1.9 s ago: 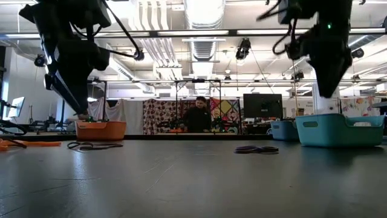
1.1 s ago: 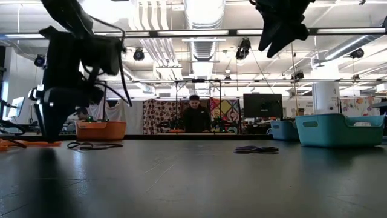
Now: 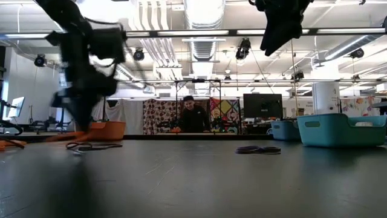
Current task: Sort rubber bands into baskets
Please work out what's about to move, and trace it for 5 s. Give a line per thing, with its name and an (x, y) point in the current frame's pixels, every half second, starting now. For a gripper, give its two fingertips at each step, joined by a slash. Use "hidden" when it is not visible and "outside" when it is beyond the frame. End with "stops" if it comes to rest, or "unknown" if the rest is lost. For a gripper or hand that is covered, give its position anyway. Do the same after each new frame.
orange rubber band: (70, 135) (123, 136) (176, 137) (219, 139) (224, 141) (228, 143) (237, 135) (273, 97) (324, 71) (358, 106) hidden
left gripper: (82, 131)/(86, 130) (125, 132)/(131, 130) (168, 132)/(175, 129) (196, 127)/(203, 124) (163, 102)/(168, 97) (148, 84)/(152, 78) (169, 56)/(171, 49) (190, 26)/(188, 16) (187, 36)/(186, 25) (182, 41)/(183, 26) (164, 44)/(168, 25)
right gripper: (261, 50)/(267, 56) (250, 68)/(255, 74) (239, 86)/(243, 91) (228, 104)/(231, 109) (220, 127)/(223, 131) (217, 142)/(220, 144) (227, 132)/(230, 134) (261, 93)/(264, 94) (309, 73)/(314, 74) (341, 109)/(345, 109) (349, 130)/(355, 130)

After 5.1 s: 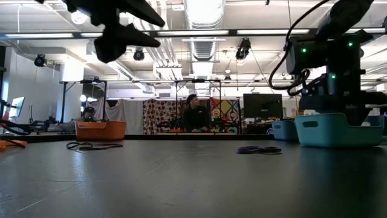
orange rubber band: (3, 147) (3, 147) (3, 147) (3, 147) (3, 147) (3, 147) (17, 139) (53, 119) (92, 113) (138, 128) (175, 140)
left gripper: (160, 45)/(164, 25) (116, 49)/(120, 33) (78, 63)/(82, 52) (27, 107)/(33, 103) (0, 124)/(0, 121) (0, 139)/(0, 137) (18, 139)/(19, 137) (63, 117)/(67, 115) (106, 111)/(112, 107) (148, 126)/(153, 123) (177, 134)/(182, 131)
right gripper: (349, 133)/(356, 133) (326, 118)/(339, 118) (329, 104)/(345, 106) (301, 79)/(318, 82) (280, 53)/(296, 61) (282, 53)/(296, 61) (276, 47)/(288, 56) (258, 33)/(265, 42) (240, 39)/(245, 48) (224, 77)/(228, 83) (208, 109)/(212, 112)

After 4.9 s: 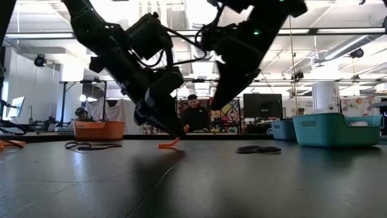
orange rubber band: (174, 139) (177, 142) (181, 145) (181, 145) (183, 145) (202, 128) (282, 101) (349, 107) hidden hidden hidden
left gripper: (181, 139)/(186, 136) (163, 117)/(167, 113) (145, 96)/(149, 90) (132, 99)/(135, 92) (116, 95)/(119, 88) (117, 58)/(119, 49) (112, 41)/(113, 31) (105, 41)/(106, 31) (100, 46)/(100, 37) (84, 65)/(87, 56) (62, 91)/(67, 84)
right gripper: (211, 107)/(215, 111) (195, 115)/(200, 119) (180, 124)/(186, 127) (183, 139)/(188, 143) (186, 147)/(190, 150) (209, 127)/(213, 129) (286, 96)/(290, 97) (342, 109)/(346, 109) (351, 132)/(357, 132) (337, 114)/(347, 114) (297, 80)/(309, 85)

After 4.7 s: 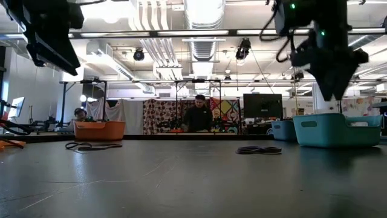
orange rubber band: (11, 144) (11, 144) (11, 144) (21, 143) (34, 141) (77, 131) (174, 113) (175, 137) (174, 143) stops
black rubber band: (12, 143) (12, 143) (12, 143) (17, 143) (24, 142) (64, 134) (172, 117) (180, 140) (176, 144) stops
left gripper: (76, 75)/(80, 66) (53, 102)/(58, 97) (29, 129)/(36, 127) (33, 136)/(40, 135) (43, 139)/(50, 138) (82, 131)/(88, 129) (175, 110)/(179, 106) (179, 134)/(184, 131) (161, 135)/(175, 133) (124, 130)/(135, 124) (128, 134)/(138, 125)
right gripper: (327, 101)/(339, 101) (276, 66)/(290, 75) (225, 32)/(241, 49) (224, 36)/(237, 50) (236, 50)/(245, 58) (243, 61)/(249, 63) (233, 69)/(237, 72) (223, 100)/(228, 104) (192, 122)/(197, 127) (169, 125)/(175, 129) (169, 125)/(175, 129)

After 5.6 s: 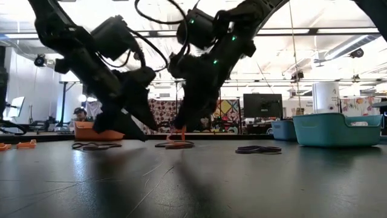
orange rubber band: (177, 137) (227, 111) (304, 79) (311, 102) (316, 121) hidden hidden hidden hidden hidden hidden
black rubber band: (175, 145) (175, 146) (175, 146) (175, 146) (176, 146) (178, 145) (179, 141) (158, 124) (124, 108) hidden hidden
left gripper: (145, 141)/(157, 130) (154, 145)/(165, 135) (155, 145)/(165, 135) (163, 136)/(170, 130) (171, 131)/(176, 129) (183, 142)/(190, 140) (189, 143)/(195, 141) (163, 120)/(167, 118) (121, 107)/(124, 107) (105, 122)/(109, 121) (102, 118)/(107, 119)
right gripper: (174, 127)/(180, 129) (221, 96)/(226, 97) (295, 65)/(299, 66) (307, 92)/(311, 93) (316, 107)/(320, 108) (312, 76)/(317, 80) (311, 53)/(316, 61) (314, 46)/(318, 55) (321, 37)/(324, 48) (341, 31)/(346, 35) (325, 21)/(330, 24)

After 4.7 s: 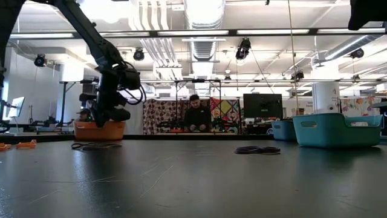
black rubber band: (97, 146) (97, 146) (97, 146) (97, 146) (97, 146) (104, 142) (109, 127) (102, 107) (111, 104) (105, 117) (106, 122)
left gripper: (99, 127)/(102, 127) (104, 113)/(109, 113) (112, 91)/(119, 85) (95, 115)/(107, 113) (87, 139)/(99, 138) (99, 141)/(104, 140) (106, 117)/(110, 116) (102, 99)/(105, 99) (112, 95)/(115, 95) (106, 111)/(109, 111) (106, 122)/(109, 121)
right gripper: (349, 28)/(354, 30) (310, 16)/(314, 19) (271, 27)/(275, 39) (267, 33)/(270, 42) (264, 36)/(268, 44) (264, 32)/(268, 40) (265, 26)/(271, 36) (267, 28)/(274, 39) (268, 33)/(275, 44) stops

